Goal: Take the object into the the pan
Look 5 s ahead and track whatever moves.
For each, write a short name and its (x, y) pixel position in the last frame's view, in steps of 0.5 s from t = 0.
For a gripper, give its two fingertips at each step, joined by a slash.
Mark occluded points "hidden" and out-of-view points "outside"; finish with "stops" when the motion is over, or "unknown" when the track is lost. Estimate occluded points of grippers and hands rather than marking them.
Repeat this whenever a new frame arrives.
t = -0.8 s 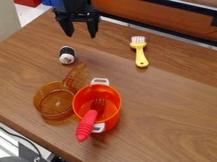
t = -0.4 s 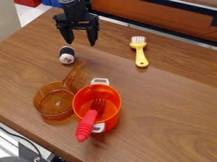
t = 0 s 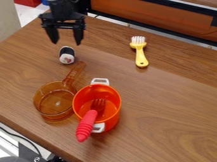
toy sushi roll: (67, 55) (67, 55) (67, 55) (68, 55) (70, 55) (74, 51) (71, 49) (58, 63) (52, 86) (56, 90) (57, 90)
black robot gripper: (55, 43)/(78, 45) (53, 45)/(77, 47) (54, 54)/(78, 54) (56, 58)/(79, 60) (61, 59)/(80, 61) (67, 55)/(83, 56) (65, 52)/(80, 54) (53, 65)/(65, 70) (47, 87)/(58, 94) (51, 90)/(61, 97) (48, 71)/(64, 77)

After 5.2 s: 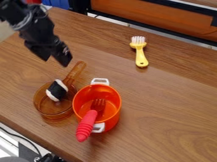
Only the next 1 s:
black robot gripper: (46, 61)/(65, 66) (74, 49)/(98, 51) (100, 48)/(127, 48)

